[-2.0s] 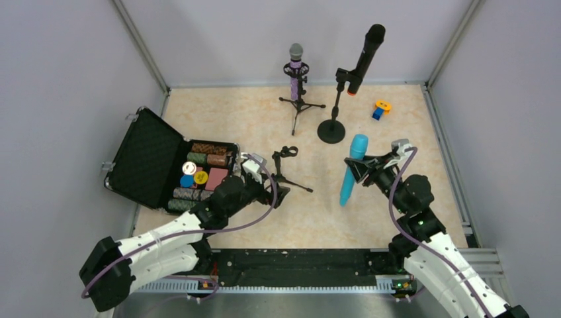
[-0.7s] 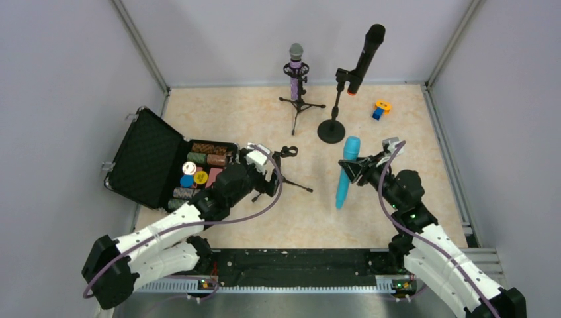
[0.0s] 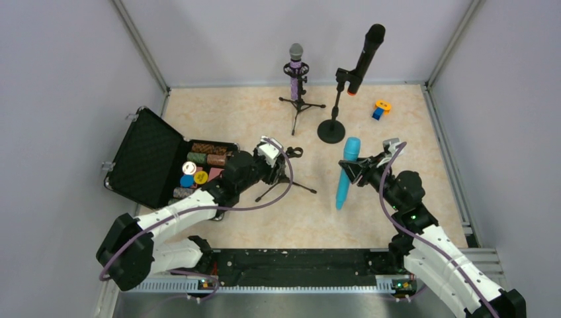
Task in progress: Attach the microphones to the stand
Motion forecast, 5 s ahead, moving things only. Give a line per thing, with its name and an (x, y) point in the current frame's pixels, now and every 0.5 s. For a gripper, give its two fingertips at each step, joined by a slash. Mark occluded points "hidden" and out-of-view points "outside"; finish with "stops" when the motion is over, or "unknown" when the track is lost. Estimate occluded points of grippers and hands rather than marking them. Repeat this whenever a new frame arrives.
blue microphone: (348, 171) (348, 171) (350, 170) (350, 170) (350, 170) (349, 171) (348, 170) (345, 160) (339, 140) (330, 135) (328, 140)
black tripod stand with clip: (286, 175) (292, 179) (299, 186) (299, 186) (300, 185) (299, 189) stops
left gripper: (286, 170)/(280, 179) (288, 170)/(282, 179) (295, 176)/(288, 184) (298, 178)/(290, 194) (302, 177)/(296, 189) (303, 181)/(296, 192) (299, 178)/(291, 198) (286, 160)/(281, 198) (284, 164)/(281, 201) stops
right gripper: (339, 162)/(352, 160) (339, 162)/(352, 160) (341, 162)/(354, 160) (341, 162)/(354, 160) (341, 162)/(354, 160) (341, 162)/(354, 160) (339, 161)/(352, 159) (337, 153)/(351, 149) (331, 135)/(346, 130) (322, 131)/(338, 125) (319, 137)/(335, 131)

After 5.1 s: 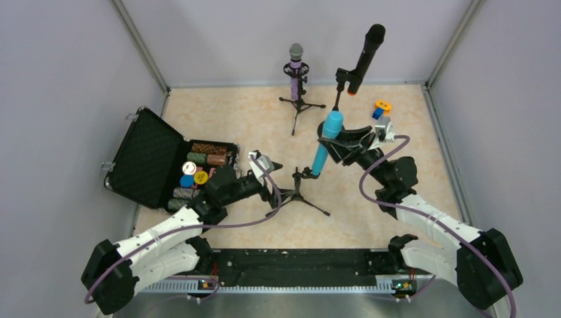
left gripper: (283, 166)/(281, 201) (289, 161)/(286, 197) (297, 160)/(292, 192) (307, 174)/(300, 188) (307, 173)/(300, 186) (306, 172)/(300, 184) (305, 170)/(299, 183) (297, 163)/(293, 188) (290, 160)/(287, 195) (286, 179)/(281, 205) (297, 164)/(291, 190)
right gripper: (318, 140)/(335, 134) (319, 146)/(335, 140) (319, 151)/(335, 145) (317, 148)/(334, 143) (318, 147)/(334, 144) (318, 146)/(335, 145) (318, 148)/(335, 147) (314, 162)/(333, 152) (311, 176)/(332, 159) (313, 191)/(332, 174) (315, 197)/(331, 181)

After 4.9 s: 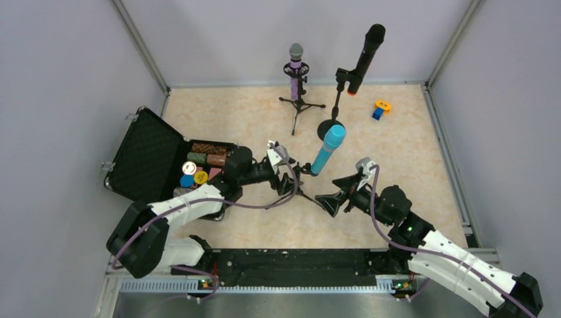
blue microphone: (329, 148) (330, 147) (331, 145) (332, 142) (333, 130) (333, 119) (332, 115) (333, 125) (320, 123) (307, 110) (308, 103)
left gripper: (296, 163)/(290, 191) (302, 165)/(296, 186) (307, 166)/(302, 181) (312, 166)/(307, 176) (317, 161)/(311, 170) (322, 156)/(315, 164) (321, 152)/(314, 161) (318, 158)/(312, 168) (309, 157)/(306, 168) (304, 148)/(299, 159) (301, 141)/(298, 151)
right gripper: (316, 197)/(332, 181) (311, 198)/(326, 180) (306, 199)/(320, 179) (302, 199)/(315, 179) (301, 195)/(309, 181) (299, 191)/(304, 182) (297, 188)/(302, 181) (295, 192)/(300, 184) (295, 195)/(300, 187) (295, 194)/(300, 187) (298, 193)/(304, 185)

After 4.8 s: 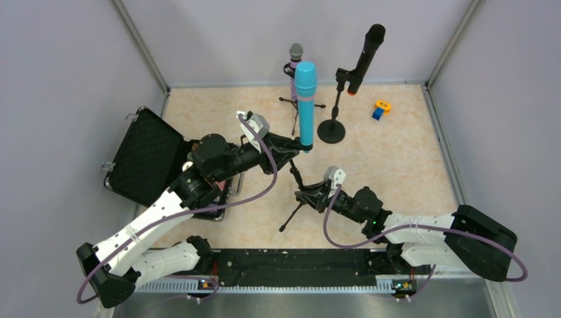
blue microphone: (306, 104) (312, 101) (319, 99) (319, 99) (310, 103) (301, 111) (307, 114) (313, 116) stops
black tripod stand with clip: (299, 184) (293, 181) (287, 178) (284, 176) (286, 177) stops
left gripper: (302, 143)/(298, 153) (299, 136)/(297, 146) (296, 130)/(297, 140) (292, 127)/(295, 137) (286, 131)/(292, 141) (278, 138)/(286, 148) (273, 145)/(286, 159) (268, 152)/(286, 170) (254, 158)/(266, 176) (221, 150)/(230, 165) (211, 152)/(222, 159)
right gripper: (296, 194)/(301, 187) (301, 192)/(311, 181) (306, 190)/(322, 176) (310, 190)/(329, 174) (310, 192)/(330, 176) (310, 193)/(330, 178) (310, 193)/(329, 178) (310, 193)/(328, 178) (324, 177)/(338, 170) (348, 162)/(361, 159) (364, 164)/(376, 163)

